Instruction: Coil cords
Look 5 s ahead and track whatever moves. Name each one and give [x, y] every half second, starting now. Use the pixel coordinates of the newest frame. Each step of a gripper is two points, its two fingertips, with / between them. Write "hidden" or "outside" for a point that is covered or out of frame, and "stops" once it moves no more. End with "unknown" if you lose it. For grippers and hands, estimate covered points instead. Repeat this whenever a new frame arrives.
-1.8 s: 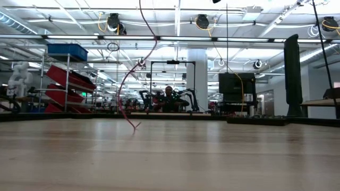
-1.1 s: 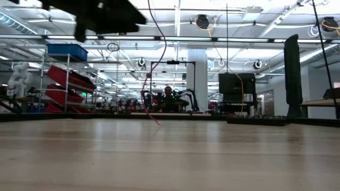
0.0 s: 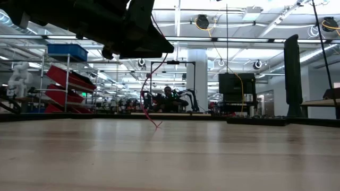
red cord: [160, 64] [161, 64] [162, 64] [164, 63] [173, 64] [182, 58] [189, 53] [202, 38] [200, 28] [179, 24] [159, 28]
robot's left gripper: [163, 53]/[173, 50] [169, 55]/[177, 51] [172, 54]/[174, 53] [179, 45]/[179, 45] [185, 49]/[186, 49] [200, 31]/[200, 31] [206, 22]/[206, 22] outside outside outside outside
robot's right gripper: outside outside outside outside outside outside outside outside outside stops

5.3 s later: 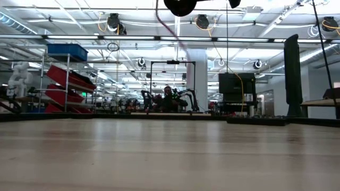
red cord: [167, 28] [169, 46] [175, 63] [181, 77] [180, 75] [180, 74] [180, 73] [178, 71] [176, 68] [173, 67] [172, 67]
robot's left gripper: outside outside outside [163, 25]/[170, 20] [173, 14]/[178, 5] [170, 24]/[174, 15] [181, 33]/[184, 24] [184, 31]/[185, 30] [185, 25]/[185, 24] [185, 28]/[186, 20] [185, 28]/[186, 23]
robot's right gripper: outside [192, 1]/[192, 1] outside outside outside outside outside stops

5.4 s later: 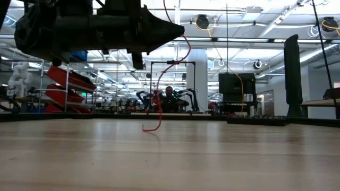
red cord: [170, 68] [182, 69] [206, 60] [206, 59] [205, 54] [215, 53] [195, 44] [177, 38] [163, 33] [135, 37] [119, 53]
black spool: hidden hidden [183, 1] [183, 3] [184, 9] [183, 11] [183, 13] [183, 15] [183, 15] [185, 11] [189, 6]
robot's left gripper: [184, 31]/[184, 30] [189, 44]/[190, 44] [214, 24]/[214, 24] [210, 27]/[210, 27] [211, 22]/[211, 22] [226, 3]/[226, 3] outside outside outside outside outside
robot's right gripper: outside outside outside outside [194, 7]/[194, 7] [192, 13]/[192, 13] [193, 10]/[193, 10] [196, 14]/[196, 14] [194, 14]/[194, 14] [196, 5]/[196, 5] outside

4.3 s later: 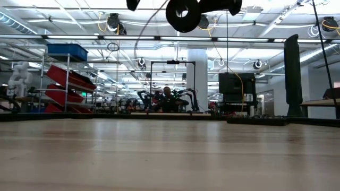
red cord: [146, 25] [119, 53] [119, 53] [131, 58] [143, 63] [155, 68] [158, 70] [162, 71] [161, 72] [117, 47] [124, 52]
black spool: [183, 14] [189, 7] [189, 4] [189, 3] [190, 2] [191, 2] [189, 1] [188, 1] [187, 1] hidden hidden
robot's right gripper: [195, 12]/[195, 12] outside outside outside outside outside outside outside outside outside outside

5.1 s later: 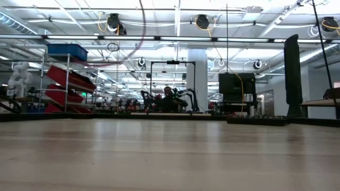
red cord: [129, 55] [118, 49] [110, 45] [116, 48] [122, 50] [128, 49] [134, 46] [132, 44] [132, 42] [135, 42] [138, 43]
robot's left gripper: outside outside outside outside outside outside outside [125, 10]/[130, 0] [145, 16]/[151, 8] [144, 10]/[148, 4] [146, 7]/[146, 7]

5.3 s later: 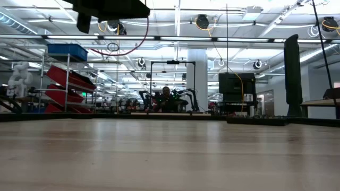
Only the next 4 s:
red cord: [139, 44] [162, 41] [183, 35] [189, 20] [182, 10] [158, 5] [108, 4] [109, 7] hidden
robot's left gripper: [149, 11]/[149, 11] [173, 20]/[173, 20] [186, 11]/[186, 11] outside outside outside outside outside outside

